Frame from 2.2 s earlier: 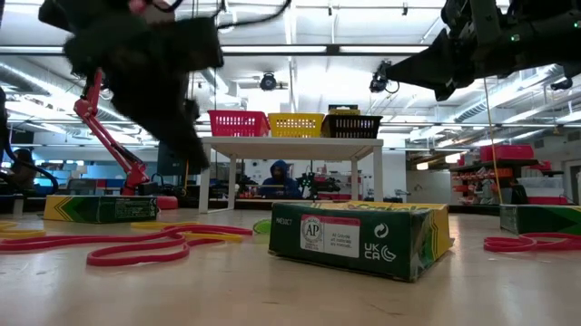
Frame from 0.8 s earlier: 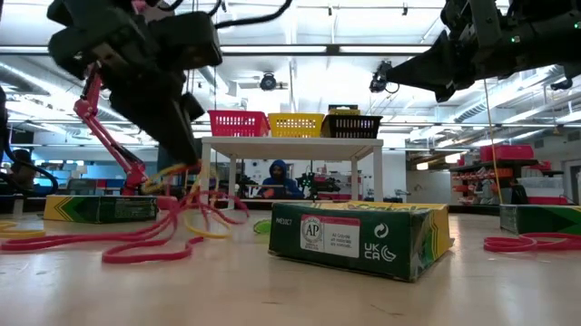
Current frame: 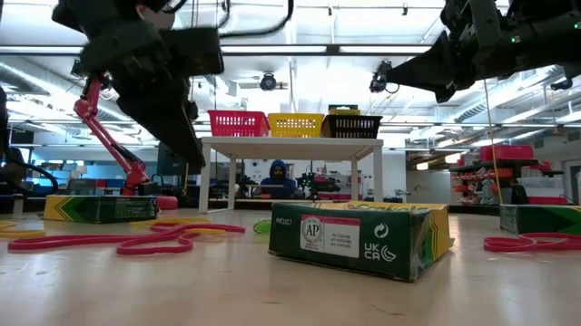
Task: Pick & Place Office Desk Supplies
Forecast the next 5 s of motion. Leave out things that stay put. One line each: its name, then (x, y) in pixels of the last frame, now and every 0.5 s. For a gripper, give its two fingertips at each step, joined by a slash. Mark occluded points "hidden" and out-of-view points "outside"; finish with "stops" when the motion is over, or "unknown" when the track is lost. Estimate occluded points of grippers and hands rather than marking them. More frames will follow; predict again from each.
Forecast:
yellow rubber band: (180, 225) (180, 225) (178, 223) (187, 194) (194, 170) hidden hidden hidden hidden hidden hidden
red rubber band: (125, 237) (125, 237) (125, 237) (132, 231) (137, 227) (134, 232) (131, 235) stops
robot's left gripper: (201, 169)/(199, 166) (195, 215)/(191, 215) (190, 224)/(186, 225) (193, 225)/(192, 225) (220, 127)/(219, 127) (243, 69)/(243, 69) (235, 105)/(236, 105) (237, 103)/(242, 105) (260, 79)/(262, 78) (302, 15)/(301, 11) (316, 24)/(315, 24)

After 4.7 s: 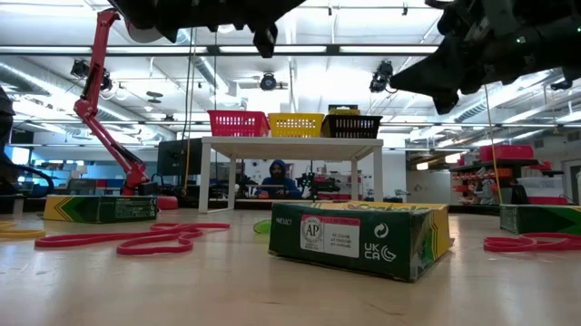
red rubber band: hidden hidden hidden hidden hidden hidden hidden (255, 92) (248, 89) (241, 85) (239, 91)
robot's left gripper: outside (317, 89)/(317, 88) (307, 176)/(308, 174) (301, 177)/(302, 171) (295, 208)/(298, 210) (279, 225)/(279, 227) (271, 214)/(271, 214) (261, 58)/(261, 57) (244, 11)/(244, 11) (239, 36)/(240, 36) (246, 85)/(246, 85)
robot's right gripper: (390, 82)/(390, 82) (391, 86)/(391, 87) (397, 109)/(397, 109) (396, 106)/(396, 106) (395, 103)/(395, 103) (394, 100)/(394, 101) stops

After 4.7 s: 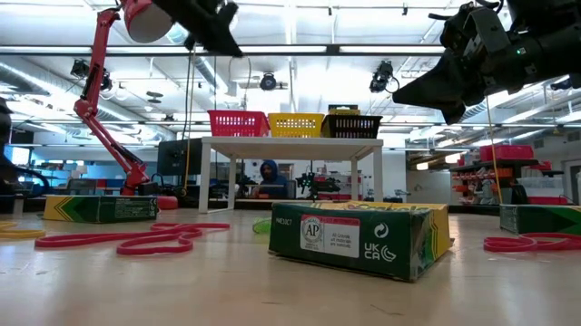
red rubber band: (239, 83) (239, 96) (239, 106) hidden hidden hidden hidden hidden hidden hidden hidden
robot's left gripper: (242, 57)/(242, 57) (246, 94)/(248, 94) (236, 96)/(242, 95) (241, 60)/(241, 59) (246, 32)/(245, 31) (215, 53)/(215, 51) stops
robot's right gripper: (393, 97)/(393, 97) (393, 97)/(393, 97) (393, 97)/(393, 97) (394, 98)/(394, 98) (394, 97)/(394, 97) (411, 118)/(411, 118) outside outside outside outside/(575, 153) (407, 194)/(409, 195)

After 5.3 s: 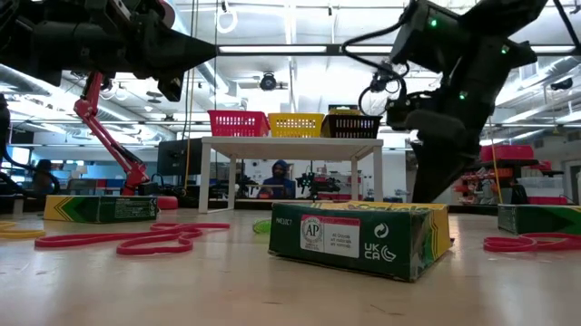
blue correction tape dispenser: hidden hidden hidden (332, 101) (313, 97) (294, 93) hidden hidden hidden hidden hidden
robot's left gripper: (216, 51)/(216, 50) (216, 51)/(216, 50) (216, 51)/(216, 50) (216, 51)/(215, 50) (216, 53)/(215, 51) (216, 53)/(215, 52) (216, 53)/(215, 52) (216, 53)/(215, 52) (216, 53)/(215, 52) (216, 51)/(215, 50) (213, 86)/(213, 84)
robot's right gripper: (415, 207)/(418, 208) (430, 200)/(418, 197) (429, 232)/(417, 226) (373, 145)/(372, 146) (300, 71)/(301, 72) (296, 106)/(297, 106) (293, 116)/(297, 117) (295, 73)/(296, 74) (351, 54)/(351, 55) (420, 20)/(419, 21) (397, 115)/(397, 115)

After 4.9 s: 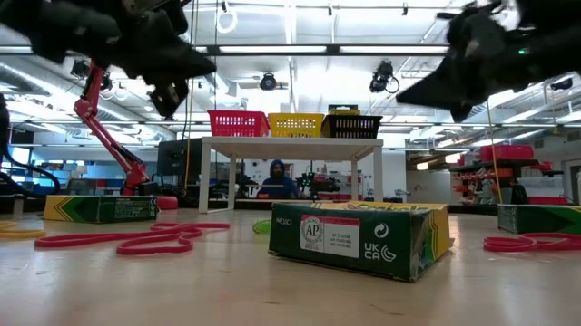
red rubber band: (131, 235) (131, 235) (131, 235) (131, 235) (170, 173) (210, 111) (239, 69) hidden hidden hidden hidden
robot's left gripper: (214, 70)/(214, 68) (216, 149)/(217, 140) (190, 212)/(198, 214) (194, 232)/(198, 236) (211, 149)/(211, 149) (226, 29)/(226, 29) (237, 40)/(237, 40) (245, 84)/(248, 83) (233, 79)/(237, 75) (211, 59)/(211, 59) (192, 123)/(192, 122)
robot's right gripper: (396, 98)/(396, 98) (405, 151)/(406, 151) (398, 170)/(398, 170) (393, 167)/(393, 167) (392, 167)/(392, 167) (367, 144)/(367, 144) (365, 141)/(365, 141) (365, 141)/(365, 141) (365, 141)/(365, 141) (367, 113)/(367, 113) (367, 94)/(367, 96)

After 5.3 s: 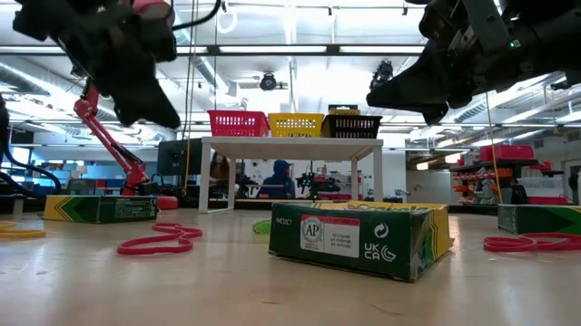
robot's left gripper: (177, 126)/(176, 122) (44, 131)/(24, 118) outside outside outside outside outside (299, 61)/(300, 60) (303, 118)/(307, 118) (293, 61)/(297, 57) (264, 36)/(264, 34)

